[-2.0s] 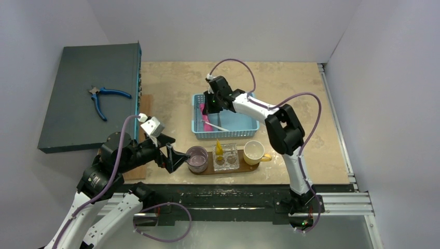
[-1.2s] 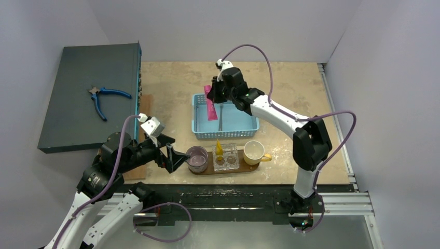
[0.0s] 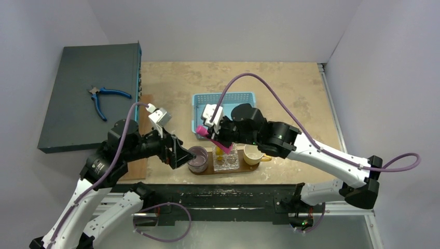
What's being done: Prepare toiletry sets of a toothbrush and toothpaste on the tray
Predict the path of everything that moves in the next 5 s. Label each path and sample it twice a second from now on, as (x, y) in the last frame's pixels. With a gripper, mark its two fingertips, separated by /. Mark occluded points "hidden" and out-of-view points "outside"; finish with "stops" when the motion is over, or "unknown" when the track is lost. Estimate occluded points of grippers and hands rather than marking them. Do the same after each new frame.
pink toothpaste tube: (214, 140) hidden hidden hidden hidden (194, 151) (189, 153) (187, 154) (188, 155) (188, 158) (193, 159)
robot's left gripper: (183, 143)/(196, 155) (188, 152)/(198, 164) (193, 161)/(200, 170) (196, 165)/(198, 169) (195, 166)/(196, 169) (185, 162)/(188, 165) (176, 163)/(179, 167) (175, 165)/(177, 170) (176, 165)/(178, 170) (178, 166)/(179, 171) (182, 159)/(186, 170)
robot's right gripper: (208, 134)/(208, 133) (207, 154)/(207, 154) (200, 160)/(200, 160) (197, 161)/(197, 161) (198, 164)/(197, 152) (208, 134)/(213, 120) (205, 141)/(210, 128) (202, 153)/(200, 140) (200, 155)/(198, 149) (198, 153)/(198, 152) (199, 158)/(199, 158)

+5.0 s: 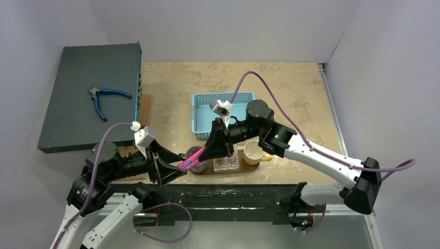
pink toothpaste tube: (193, 159) (192, 158) (204, 153) (233, 135) (242, 137) (236, 141) (232, 144) (230, 145) stops
robot's left gripper: (182, 158)/(186, 170) (184, 158)/(187, 169) (178, 148)/(187, 165) (175, 143)/(187, 161) stops
robot's right gripper: (199, 158)/(199, 158) (199, 155)/(199, 155) (215, 148)/(215, 148) (241, 132)/(241, 132) (248, 135)/(248, 135) (239, 137)/(239, 137) (234, 140)/(235, 140) (232, 141)/(232, 141) (230, 143)/(230, 143) stops

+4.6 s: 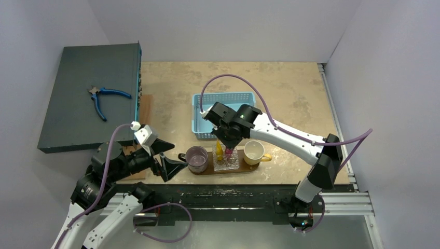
grey toothbrush: hidden hidden hidden hidden (221, 118) (221, 118) (221, 118) (220, 117) (219, 117) (217, 107) (217, 87)
robot's left gripper: (175, 146)/(187, 163) (175, 145)/(188, 162) (176, 145)/(188, 162) (176, 144)/(189, 160) (177, 143)/(192, 155) (178, 142)/(194, 153) (178, 142)/(194, 153) (178, 142)/(194, 153) (178, 142)/(194, 153) (178, 140)/(194, 151) (180, 126)/(196, 139)
robot's right gripper: (230, 146)/(230, 145) (229, 146)/(230, 145) (227, 141)/(232, 135) (222, 117)/(231, 111) (220, 111)/(231, 105) (216, 117)/(226, 114) (215, 118)/(222, 116) (218, 117)/(219, 117) (218, 116)/(218, 116) (215, 101)/(215, 101) (216, 82)/(216, 82)

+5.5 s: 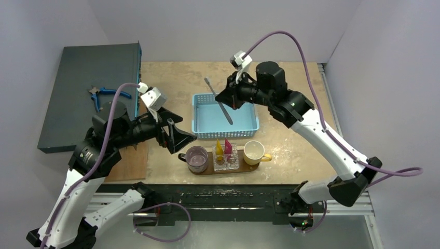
grey toothbrush: (219, 101) (220, 147) (215, 157) (210, 154) (210, 154) (210, 154) (209, 158) (209, 161) (210, 160) hidden hidden
robot's left gripper: (182, 119)/(196, 136) (179, 124)/(190, 144) (187, 132)/(193, 152) (191, 138)/(193, 151) (193, 138)/(195, 148) (196, 140)/(196, 142) (197, 141)/(197, 142) (200, 150)/(201, 151) (209, 156)/(210, 158) (220, 157)/(221, 158) (219, 155)/(220, 156)
robot's right gripper: (217, 96)/(217, 96) (219, 145)/(219, 145) (213, 156)/(213, 156) (207, 152)/(207, 152) (206, 151)/(206, 151) (205, 151)/(205, 151) (205, 152)/(205, 145) (219, 131)/(224, 119) (229, 115)/(240, 107) (235, 114)/(247, 108) (235, 115)/(247, 108)

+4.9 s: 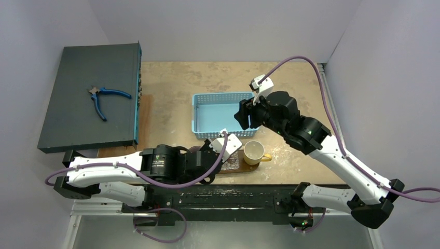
robot's left gripper: (219, 154)/(220, 156) (216, 157)/(218, 158) (221, 157)/(222, 158) (221, 158)/(222, 160) (221, 159)/(222, 160) (222, 158)/(223, 160) (221, 158)/(223, 161) (220, 158)/(227, 165) (226, 145)/(237, 159) (206, 125)/(221, 138) (175, 115)/(191, 122)
robot's right gripper: (235, 115)/(247, 108) (233, 116)/(245, 110) (233, 117)/(245, 111) (233, 118)/(245, 112) (233, 120)/(245, 114) (233, 121)/(245, 116) (233, 122)/(245, 117) (233, 123)/(245, 117) (222, 116)/(235, 110) (206, 116)/(218, 110) (200, 118)/(210, 113)

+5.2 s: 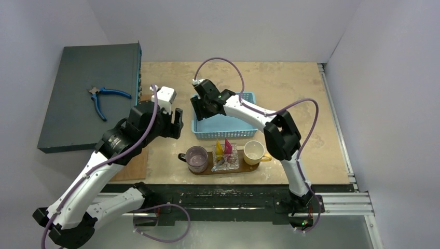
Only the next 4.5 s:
robot's right gripper: (199, 118)/(208, 114) (198, 117)/(207, 114) (199, 114)/(201, 114) (197, 113)/(197, 113) (195, 116)/(195, 116) (200, 113)/(200, 113) (202, 108)/(205, 107) (200, 107)/(208, 105) (201, 113)/(210, 112) (201, 119)/(210, 116)

